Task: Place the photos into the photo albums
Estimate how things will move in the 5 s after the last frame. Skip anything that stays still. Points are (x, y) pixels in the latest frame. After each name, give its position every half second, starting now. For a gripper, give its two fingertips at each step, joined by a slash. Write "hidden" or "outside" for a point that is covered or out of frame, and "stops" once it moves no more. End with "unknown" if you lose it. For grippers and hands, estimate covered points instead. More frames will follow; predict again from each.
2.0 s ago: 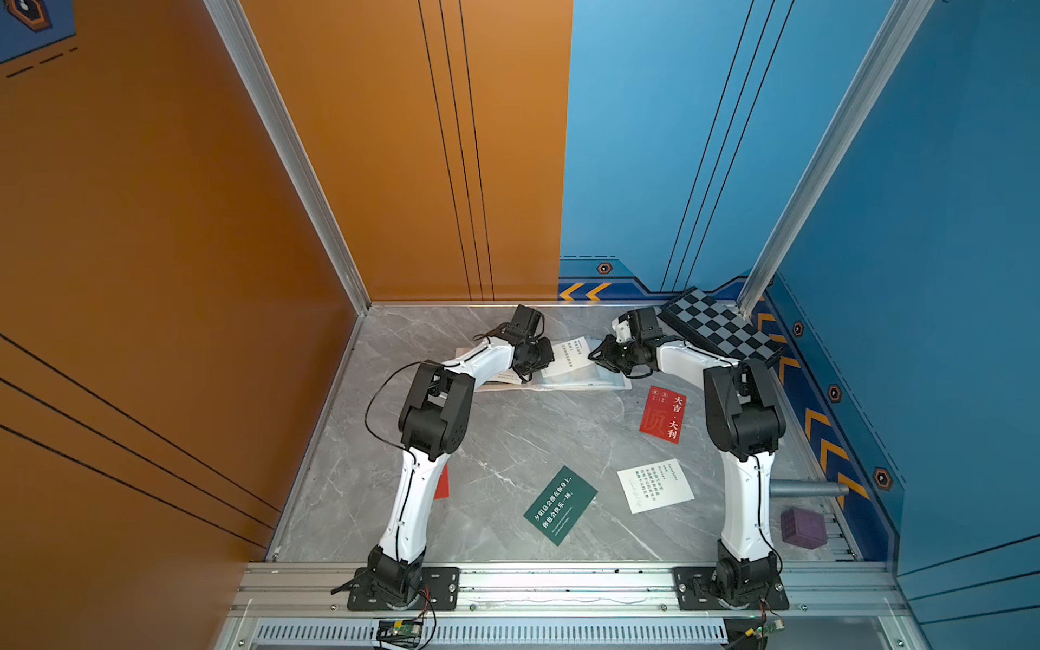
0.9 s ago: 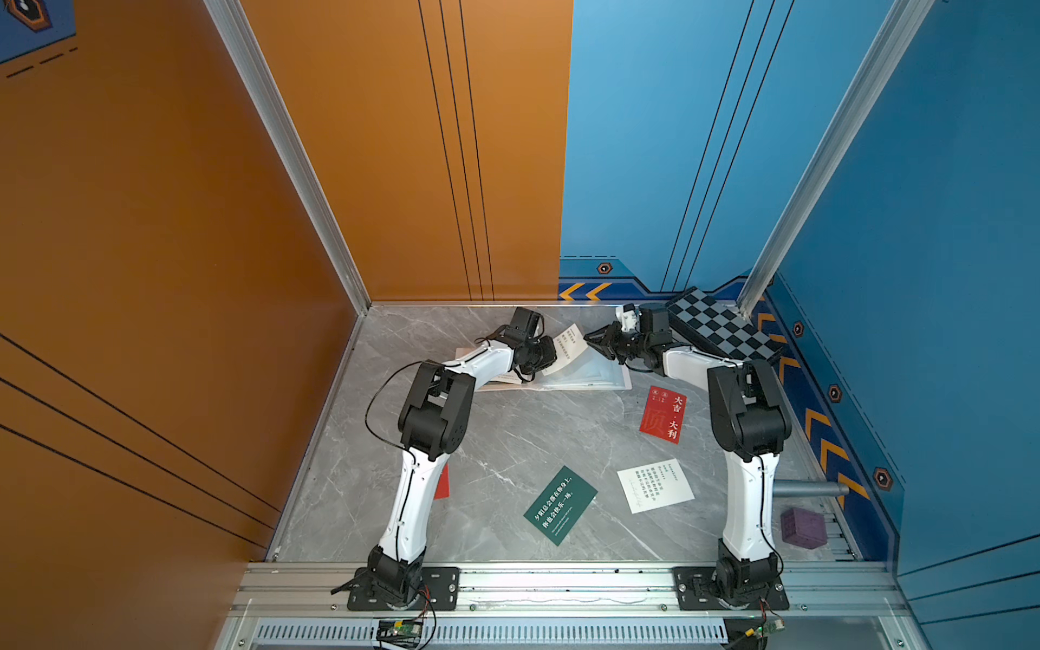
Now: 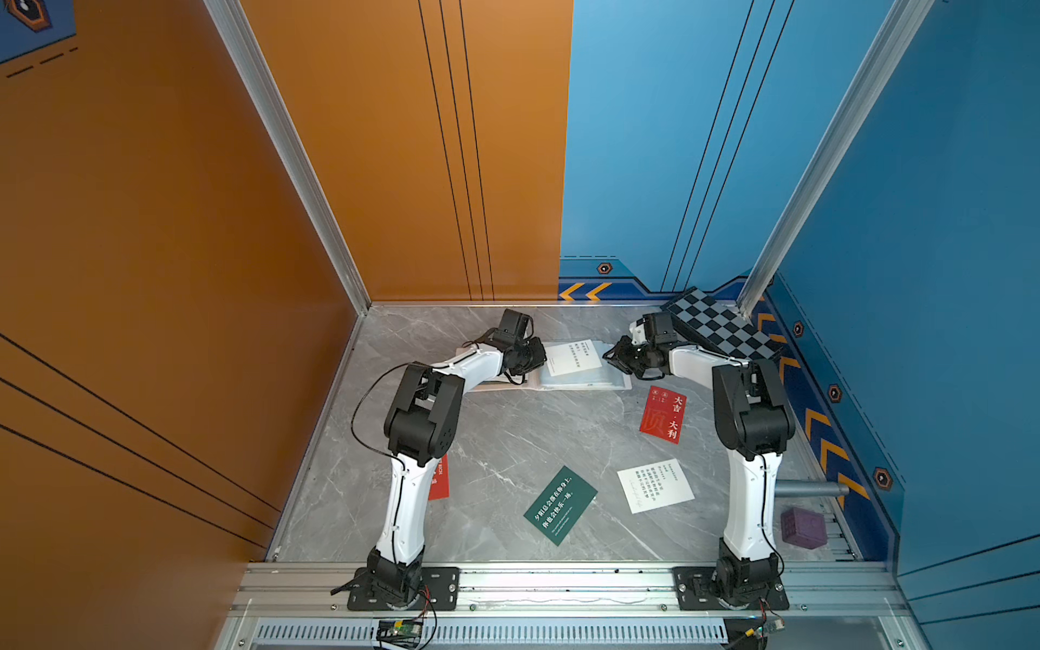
album page with white photo: (572, 357) (572, 357) (569, 357) (567, 357) (564, 354) (562, 351) (550, 350) (535, 350) (522, 352) (513, 357) (505, 363)
left gripper: (543, 361)/(538, 366) (544, 361)/(540, 366) (536, 361)/(531, 366) (538, 361)/(533, 366) (538, 361)/(533, 366) (540, 361)/(535, 366) (542, 360)/(537, 365) (533, 363)/(529, 368) (523, 365)/(518, 370) (503, 360)/(499, 365) (483, 355)/(480, 360)
right gripper: (601, 356)/(605, 359) (596, 356)/(598, 359) (595, 354)/(598, 359) (587, 354)/(588, 357) (577, 341)/(579, 346) (574, 328)/(575, 331) (557, 326)/(560, 330) (539, 326)/(542, 330) (523, 325)/(526, 330) (516, 325)/(521, 333) (508, 325)/(516, 336)

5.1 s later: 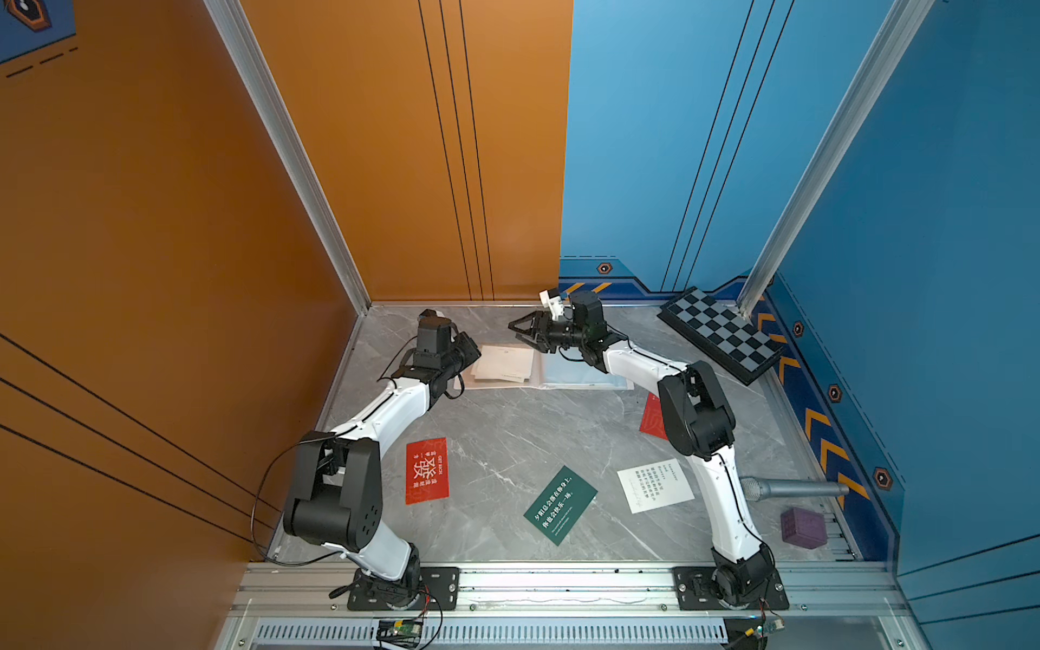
green photo card: (561, 505) (561, 505) (561, 505) (561, 505) (558, 505) (548, 504) (556, 520) (561, 530) stops
left gripper: (479, 354)/(476, 359) (481, 362)/(477, 366) (483, 374)/(478, 379) (481, 376)/(476, 381) (479, 380)/(474, 385) (477, 386)/(472, 391) (473, 397)/(468, 402) (472, 406)/(467, 411) stops
right gripper: (507, 325)/(515, 336) (512, 341)/(519, 352) (520, 369)/(525, 377) (541, 474)/(550, 479) (564, 518)/(574, 524) (538, 517)/(547, 522) (531, 512)/(542, 516) (548, 537)/(558, 543) (558, 558)/(568, 563) (541, 541)/(551, 543) (549, 544)/(556, 547)

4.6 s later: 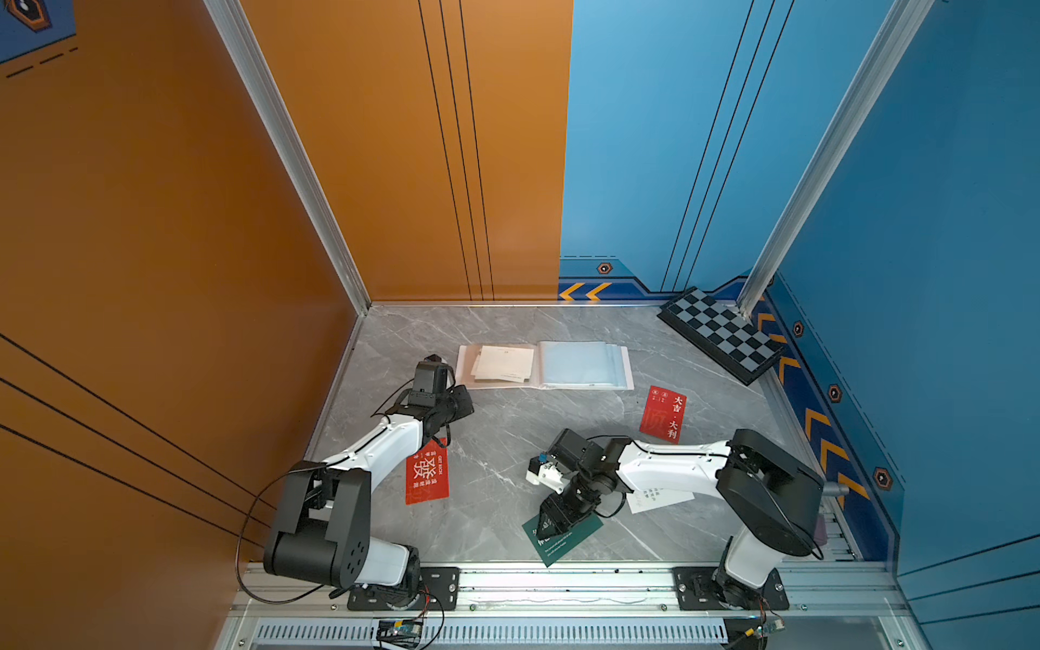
green photo card: (562, 530) (561, 530) (561, 530) (536, 507) (513, 472) (513, 470) (512, 468) (512, 468) (524, 454) (543, 434) (546, 431)
left gripper: (474, 408)/(470, 413) (476, 410)/(471, 415) (478, 411)/(473, 416) (477, 409)/(472, 414) (478, 413)/(473, 418) (485, 441)/(480, 446) (492, 468)/(488, 474) (493, 484)/(488, 490) (508, 464)/(503, 470) (524, 427)/(519, 433) (518, 426)/(514, 432)
right gripper: (536, 536)/(546, 538) (552, 546)/(559, 550) (564, 554)/(569, 559) (538, 529)/(543, 533) (519, 481)/(524, 488) (522, 458)/(528, 465) (525, 435)/(531, 442) (520, 435)/(527, 442) (529, 429)/(535, 435) (552, 417)/(557, 423) (564, 414)/(570, 421)

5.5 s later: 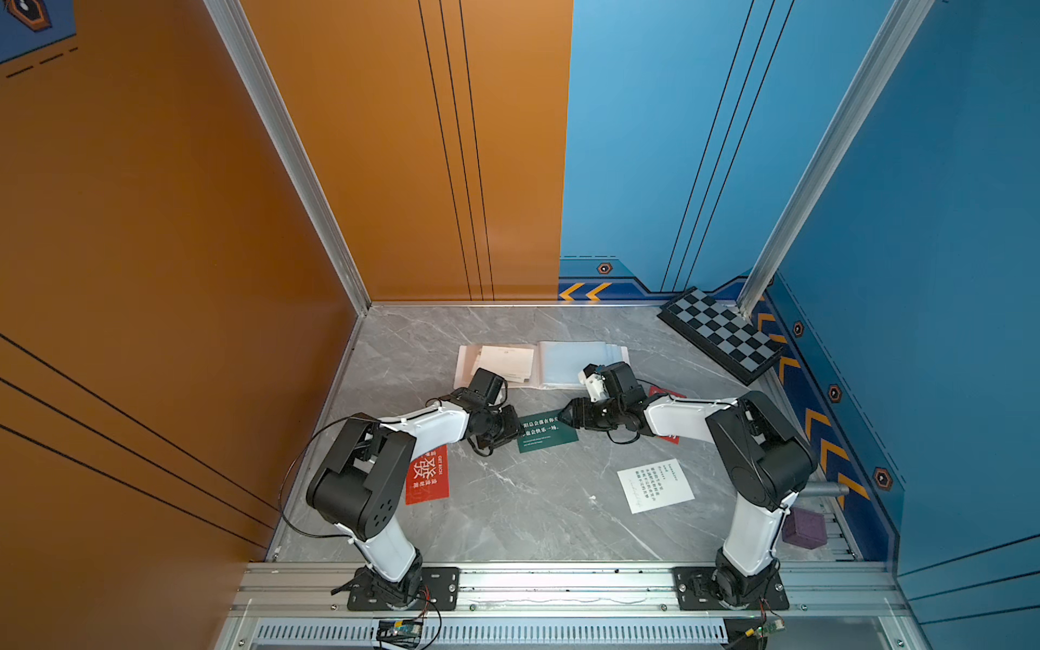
green photo card: (546, 431) (545, 431) (544, 431) (544, 430) (544, 425) (543, 420) (544, 419) (544, 419) (546, 414) (551, 401) (558, 365)
left gripper: (523, 429)/(518, 435) (525, 428)/(520, 435) (526, 427)/(522, 434) (526, 427)/(522, 434) (526, 427)/(522, 434) (529, 426)/(524, 432) (530, 426)/(525, 432) (530, 426)/(525, 432) (525, 413)/(520, 419) (513, 380)/(509, 387) (505, 341)/(502, 349)
right gripper: (557, 414)/(562, 421) (558, 413)/(564, 419) (561, 413)/(565, 418) (556, 412)/(561, 417) (557, 405)/(560, 410) (553, 397)/(556, 402) (554, 404)/(557, 409) (558, 409)/(561, 413) (563, 406)/(566, 410) (567, 394)/(571, 398) (575, 360)/(578, 365)

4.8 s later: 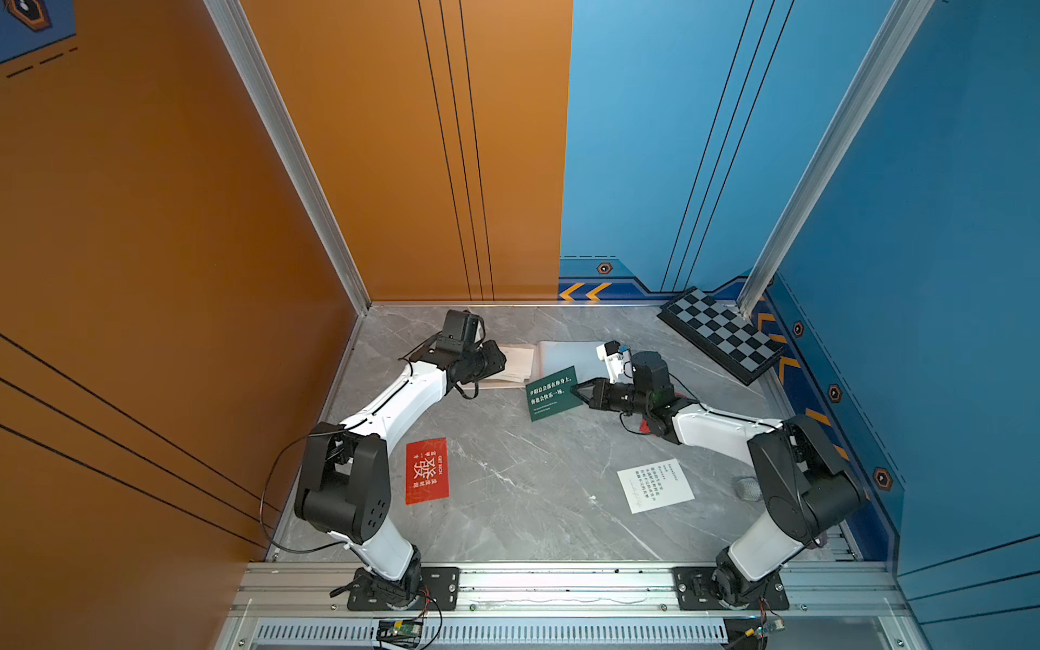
green photo card: (554, 393) (562, 347) (564, 338) (566, 345) (562, 351) (558, 351) (553, 351) (555, 352) (552, 353) stops
left gripper: (505, 361)/(502, 367) (506, 332)/(503, 340) (509, 333)/(505, 341) (504, 341)/(501, 349) (505, 347)/(502, 354) stops
right gripper: (570, 387)/(574, 392) (577, 343)/(581, 348) (579, 335)/(582, 340) (581, 340)/(584, 345) (576, 344)/(579, 349) (570, 344)/(574, 349) (565, 344)/(568, 349) stops

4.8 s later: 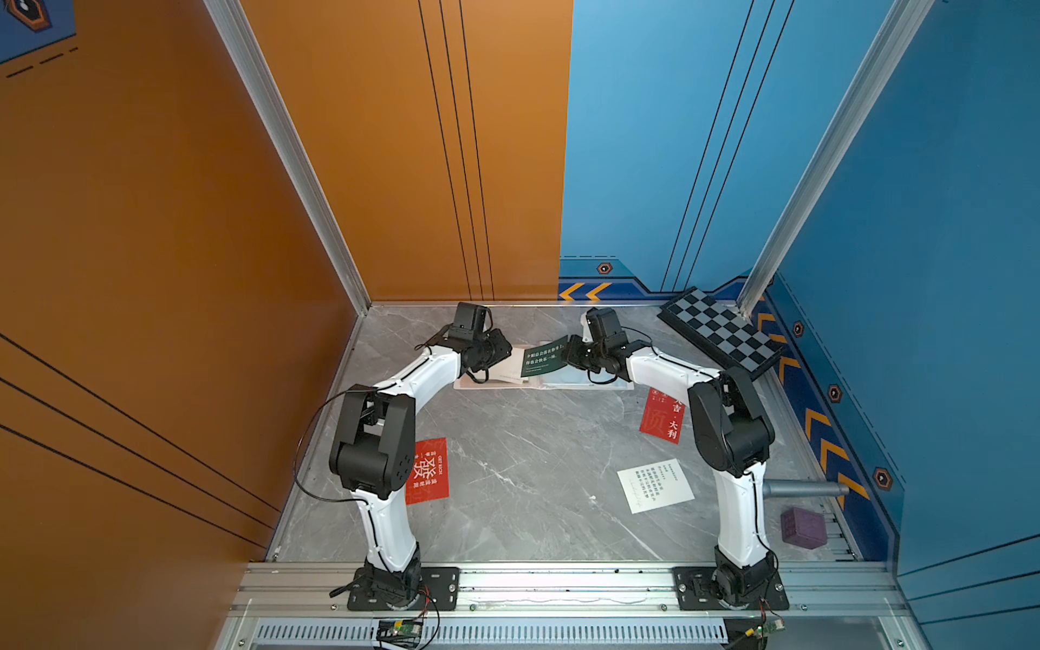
green photo card: (546, 356) (546, 356) (543, 357) (535, 359) (535, 362) (535, 362) (534, 362) (533, 362) (515, 362) (502, 366) (502, 366)
right gripper: (562, 351)/(565, 356) (562, 351)/(565, 356) (559, 353)/(562, 357) (549, 356)/(552, 361) (548, 359)/(551, 364) (557, 358)/(559, 363) (563, 358)/(565, 363) (559, 359)/(561, 364) (541, 359)/(543, 364) (526, 366)/(530, 370) (526, 367)/(530, 372)

